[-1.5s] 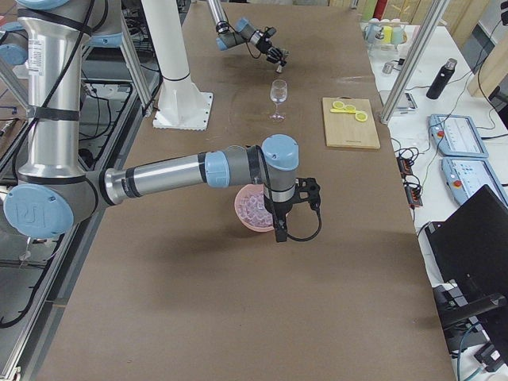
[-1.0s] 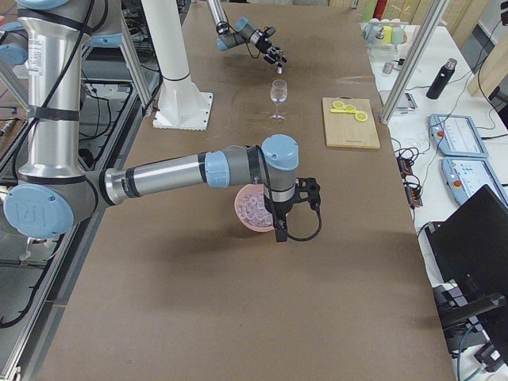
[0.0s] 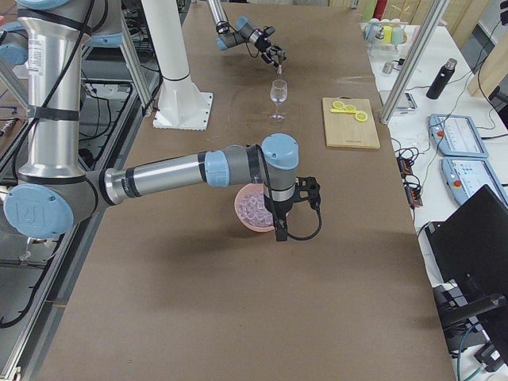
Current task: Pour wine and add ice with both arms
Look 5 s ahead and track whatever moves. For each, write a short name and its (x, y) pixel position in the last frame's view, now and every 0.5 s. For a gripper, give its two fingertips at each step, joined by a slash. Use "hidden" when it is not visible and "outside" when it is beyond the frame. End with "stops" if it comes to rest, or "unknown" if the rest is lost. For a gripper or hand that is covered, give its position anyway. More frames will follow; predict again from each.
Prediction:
robot's left gripper: (284, 63)/(276, 69) (281, 60)/(273, 65) (277, 55)/(268, 59) (281, 49)/(272, 53) (297, 27)/(288, 31) (310, 3)/(302, 9) outside/(304, 3) outside/(291, 5) outside/(285, 5) stops
robot's right gripper: (276, 214)/(280, 239) (276, 214)/(280, 239) (276, 213)/(280, 238) (276, 213)/(280, 238) (276, 213)/(280, 238) (276, 213)/(280, 238) (276, 213)/(280, 238) (276, 213)/(280, 238) (279, 202)/(282, 227) (280, 175)/(280, 198) (272, 174)/(271, 194)

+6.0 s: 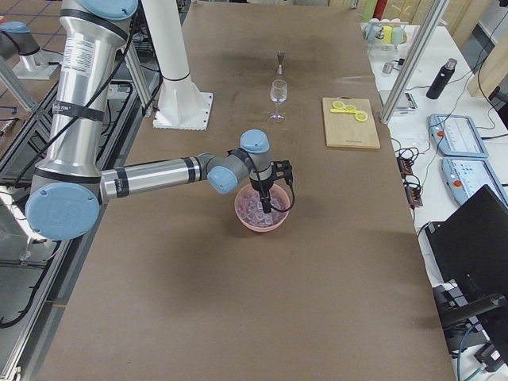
clear ice cube: (258, 212) (258, 212) (258, 212) (258, 212) (257, 210) (258, 203) (265, 185) (276, 158) (287, 132) (283, 111) (279, 96)
robot's right gripper: (265, 194)/(268, 213) (265, 201)/(267, 213) (260, 203)/(262, 215) (257, 202)/(259, 214) (256, 204)/(257, 209) (257, 201)/(258, 207) (263, 180)/(265, 185) (275, 153)/(277, 158) (286, 128)/(288, 133) (283, 106)/(284, 110) (278, 92)/(278, 95)

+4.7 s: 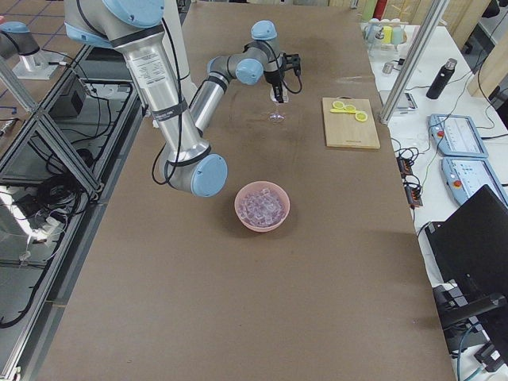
clear ice cube: (281, 102) (277, 92) (273, 82) (273, 81) (275, 81) (276, 82) (276, 84) (277, 86) hidden hidden hidden
robot's right gripper: (280, 99)/(281, 104) (276, 87)/(276, 91) (272, 80)/(272, 84) (274, 78)/(274, 82) (275, 80)/(275, 84) (276, 80)/(276, 83) (276, 77)/(277, 85) (277, 73)/(278, 85) (292, 81)/(294, 94) (311, 120)/(317, 136) (305, 178)/(316, 198)

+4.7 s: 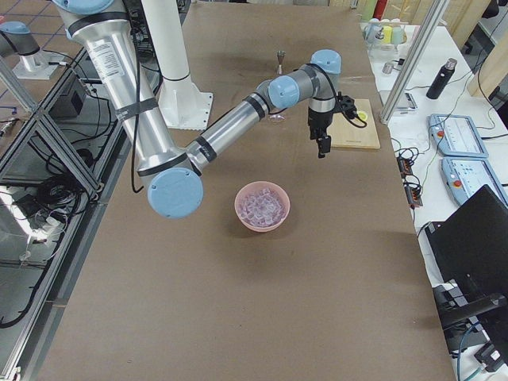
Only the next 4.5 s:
robot's right gripper: (312, 144)/(321, 160) (294, 202)/(304, 224) (248, 252)/(248, 280) (233, 263)/(231, 292) (244, 250)/(245, 279) (250, 233)/(253, 262) (254, 231)/(255, 260) stops

